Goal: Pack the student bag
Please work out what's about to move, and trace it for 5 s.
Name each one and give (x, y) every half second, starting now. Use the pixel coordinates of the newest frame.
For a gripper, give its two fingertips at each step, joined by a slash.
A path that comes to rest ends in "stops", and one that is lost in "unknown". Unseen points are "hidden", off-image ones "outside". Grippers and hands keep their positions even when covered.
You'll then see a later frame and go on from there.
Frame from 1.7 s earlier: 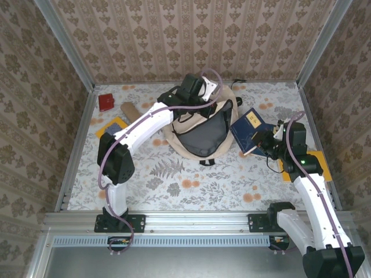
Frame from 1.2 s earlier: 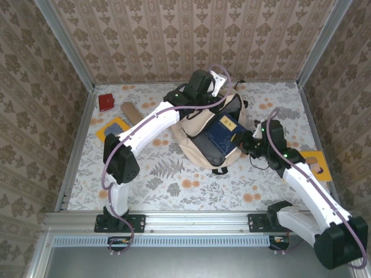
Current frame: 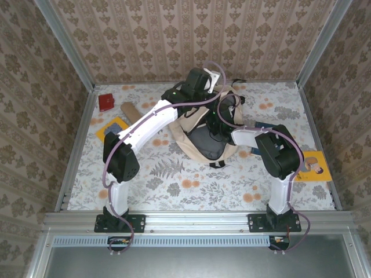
beige backpack: (206, 125) (205, 124) (198, 126) (191, 128) (189, 129) stops
navy blue book with yellow label: (203, 115) (201, 120) (195, 124) hidden hidden hidden hidden hidden hidden hidden hidden
blue book with yellow label: (266, 140) (266, 140) (266, 140) (266, 140) (266, 141) (255, 146) (242, 153) (239, 155) stops
robot's left gripper: (218, 98)/(218, 98) (214, 97)/(214, 97) (202, 108)/(202, 108) (186, 123)/(190, 123) (184, 125)/(196, 126) (187, 125)/(199, 125) (196, 127)/(208, 128) (220, 144)/(231, 145) (223, 158)/(231, 157) (223, 160)/(228, 159) (223, 159)/(228, 159)
robot's right gripper: (205, 115)/(207, 120) (205, 123)/(210, 132) (226, 134)/(236, 143) (247, 131)/(261, 139) (249, 135)/(261, 141) (231, 144)/(243, 150) (240, 142)/(252, 149) (249, 150)/(262, 156) (245, 155)/(255, 161) (245, 158)/(251, 161) (244, 157)/(247, 158)

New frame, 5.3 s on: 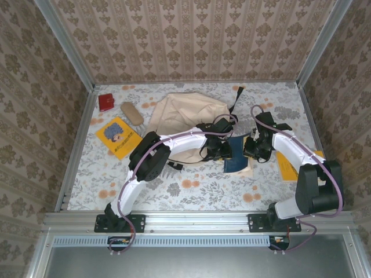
beige backpack: (188, 129) (188, 129) (188, 129) (188, 129) (188, 129) (188, 129) (188, 129) (188, 129) (192, 128) (197, 126) (201, 125)
blue book with yellow label: (238, 154) (230, 142) (222, 131) (215, 122) (210, 113) (208, 106) (209, 112) (211, 118) (219, 125) (229, 133) (238, 139)
robot's left gripper: (223, 159)/(228, 158) (218, 138)/(228, 136) (203, 133)/(215, 127) (211, 120)/(212, 119) (204, 107)/(204, 106) (203, 100)/(204, 99) (202, 101)/(203, 100) (189, 119)/(195, 110) (160, 144)/(170, 139) (178, 152)/(188, 149) (193, 148)/(200, 146)
robot's right gripper: (245, 155)/(247, 156) (249, 143)/(250, 143) (230, 127)/(230, 128) (227, 125)/(234, 131) (222, 125)/(230, 140) (216, 108)/(215, 125) (216, 109)/(214, 118) (220, 119)/(220, 120) (221, 137)/(222, 138) (228, 140)/(230, 141) (246, 139)/(248, 141)

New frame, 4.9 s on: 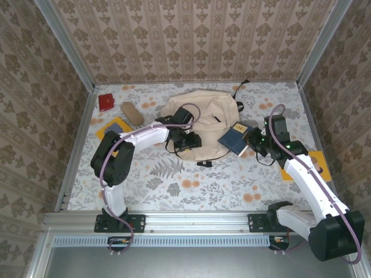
beige backpack: (201, 125) (201, 125) (201, 125) (201, 125) (201, 125) (201, 125) (201, 125) (201, 125) (201, 125) (203, 126) (209, 129)
blue book with yellow label: (238, 138) (241, 141) (245, 143) (249, 145) (252, 146) (254, 146) (256, 147) (257, 148) (256, 149) (250, 147) (233, 141)
robot's left gripper: (191, 149)/(199, 147) (194, 151)/(198, 150) (195, 148)/(197, 147) (193, 155)/(205, 155) (197, 157)/(197, 157) (199, 146)/(199, 146) (213, 150)/(223, 154) (211, 155)/(215, 157) (211, 150)/(213, 151) (215, 135)/(215, 135) (226, 111)/(226, 111)
robot's right gripper: (245, 138)/(246, 140) (248, 141)/(250, 142) (255, 144)/(256, 145) (255, 145)/(257, 146) (255, 145)/(257, 146) (260, 145)/(262, 147) (263, 147)/(265, 148) (264, 148)/(265, 150) (263, 149)/(265, 150) (258, 146)/(259, 148) (240, 144)/(241, 145)

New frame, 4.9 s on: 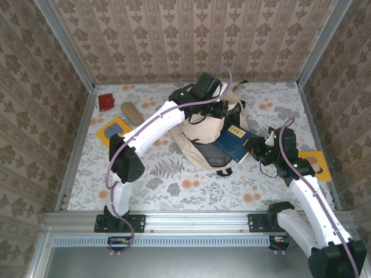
beige backpack: (209, 129) (209, 129) (208, 128) (206, 128) (203, 127) (197, 130) (191, 132) stops
navy blue book with yellow label: hidden hidden hidden hidden (205, 125) (198, 128) hidden hidden hidden hidden hidden
blue book with yellow label: (235, 143) (223, 133) (214, 127) (210, 125) (205, 123) (198, 124) hidden hidden hidden hidden hidden
yellow book with cartoon boy: (304, 166) (304, 166) (304, 166) (304, 166) (304, 166) (304, 166) (304, 166) (298, 163) (291, 159) (283, 155) (273, 155)
robot's left gripper: (225, 112)/(225, 112) (227, 112)/(227, 112) (224, 110)/(224, 110) (220, 107)/(220, 107) (213, 108)/(213, 108) (195, 114)/(195, 114) (179, 120)/(192, 120) (174, 124)/(192, 124) (175, 123)/(194, 124) (184, 126)/(203, 127) (194, 129)/(212, 130)
robot's right gripper: (244, 144)/(245, 145) (227, 135)/(228, 136) (218, 126)/(219, 127) (207, 122)/(209, 126) (212, 126)/(218, 137) (230, 133)/(240, 143) (255, 129)/(268, 140) (286, 139)/(299, 152) (285, 143)/(298, 155) (261, 138)/(275, 148) (235, 143)/(248, 152)

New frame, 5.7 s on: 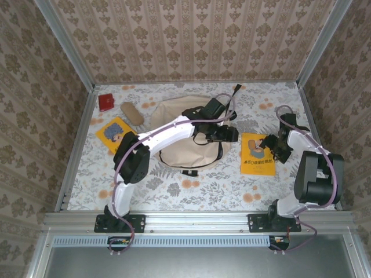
yellow book with cartoon boy: (258, 154) (252, 154) (246, 154) (245, 154) (243, 154) (247, 148) (230, 135) (219, 131) (212, 131) (210, 136) (209, 141)
robot's left gripper: (222, 140)/(235, 140) (230, 149)/(239, 149) (227, 155)/(235, 155) (227, 156)/(232, 156) (227, 155)/(231, 155) (217, 136)/(230, 135) (193, 132)/(209, 128) (193, 134)/(205, 124) (200, 128)/(207, 115) (194, 131)/(199, 118) (192, 143)/(199, 131)
robot's right gripper: (264, 148)/(277, 158) (253, 159)/(262, 165) (252, 160)/(260, 165) (250, 159)/(258, 162) (255, 160)/(256, 160) (254, 145)/(254, 145) (239, 128)/(239, 128) (220, 119)/(221, 119) (218, 116)/(218, 116) (217, 118)/(217, 118) (221, 140)/(221, 140)

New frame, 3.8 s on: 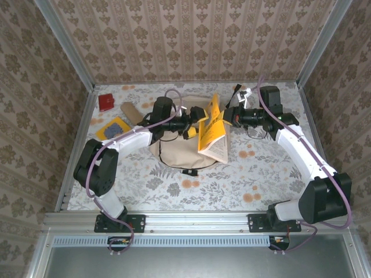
yellow book with cartoon boy: (213, 129) (211, 134) (209, 139) (208, 144) (209, 144) (205, 124) (200, 102) (200, 98) (205, 105) (222, 116) (243, 127)
robot's left gripper: (199, 130)/(208, 118) (198, 129)/(203, 115) (194, 138)/(199, 126) (193, 146)/(201, 136) (198, 144)/(202, 141) (196, 127)/(198, 126) (191, 102)/(192, 100) (192, 99)/(193, 97) (192, 103)/(193, 100) (178, 130)/(188, 120) (187, 151)/(201, 151)
robot's right gripper: (219, 117)/(219, 117) (218, 116)/(218, 116) (218, 133)/(218, 133) (223, 145)/(223, 146) (224, 147)/(224, 147) (227, 130)/(238, 140) (213, 118)/(217, 133) (208, 104)/(208, 119) (210, 108)/(210, 111) (226, 123)/(227, 125) (246, 130)/(248, 133)

